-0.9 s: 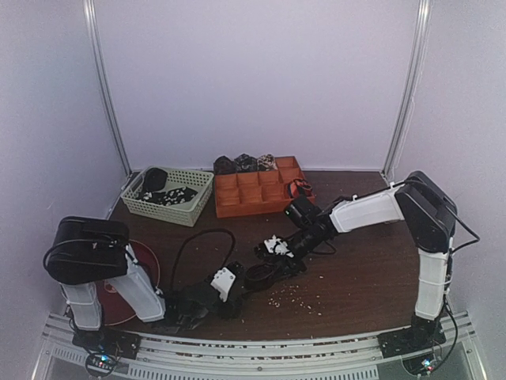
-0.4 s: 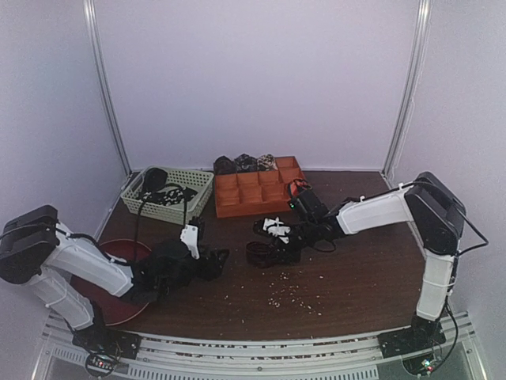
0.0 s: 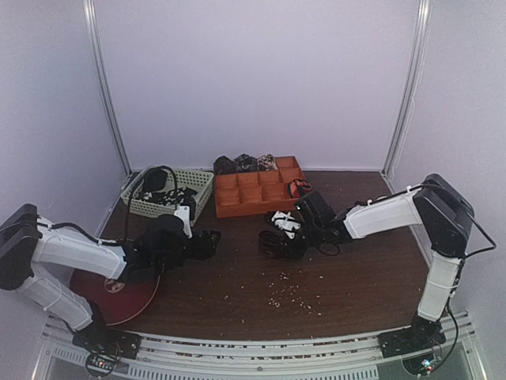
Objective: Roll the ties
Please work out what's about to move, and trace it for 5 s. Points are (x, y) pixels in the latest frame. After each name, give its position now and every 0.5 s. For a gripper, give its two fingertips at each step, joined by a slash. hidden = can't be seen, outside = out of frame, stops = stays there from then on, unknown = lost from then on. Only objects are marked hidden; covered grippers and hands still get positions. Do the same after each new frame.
dark maroon rolled tie: (272, 244) (278, 239) (285, 234) (288, 233) (298, 226) (297, 208) (288, 203) stops
orange compartment tray: (261, 188) (261, 188) (261, 188) (261, 188) (262, 189) (267, 196) (272, 203) stops
robot's left gripper: (201, 232)/(220, 233) (207, 203)/(223, 203) (211, 199)/(223, 198) (215, 200)/(225, 199) (219, 201)/(220, 201) (224, 210)/(225, 210) (228, 221)/(232, 221) stops
robot's right gripper: (276, 250)/(283, 240) (280, 232)/(289, 224) (287, 240)/(297, 232) (288, 239)/(297, 232) (300, 234)/(309, 228) (300, 213)/(311, 207) (289, 207)/(299, 201) (290, 211)/(299, 205) (288, 210)/(296, 204) stops

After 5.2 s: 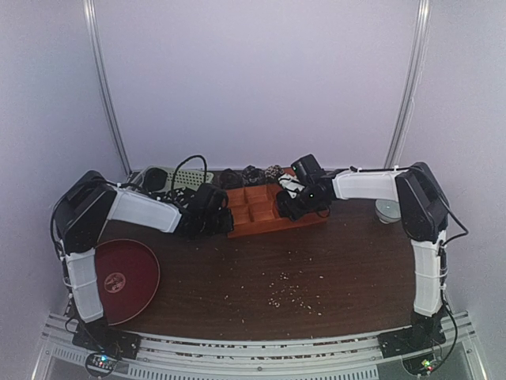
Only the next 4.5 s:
robot's left gripper: (228, 222)/(232, 222) (227, 221)/(231, 220) (226, 216)/(229, 215) (221, 211)/(232, 207) (212, 189)/(228, 184) (196, 200)/(212, 197) (195, 201)/(211, 198) (188, 197)/(205, 193) (169, 189)/(198, 186) (167, 195)/(193, 196)
robot's right gripper: (285, 212)/(298, 202) (283, 213)/(300, 200) (281, 194)/(304, 180) (305, 180)/(333, 177) (298, 184)/(311, 183) (292, 192)/(298, 191) (291, 199)/(292, 199) (289, 194)/(301, 193) (300, 188)/(328, 188) (341, 195)/(367, 202)

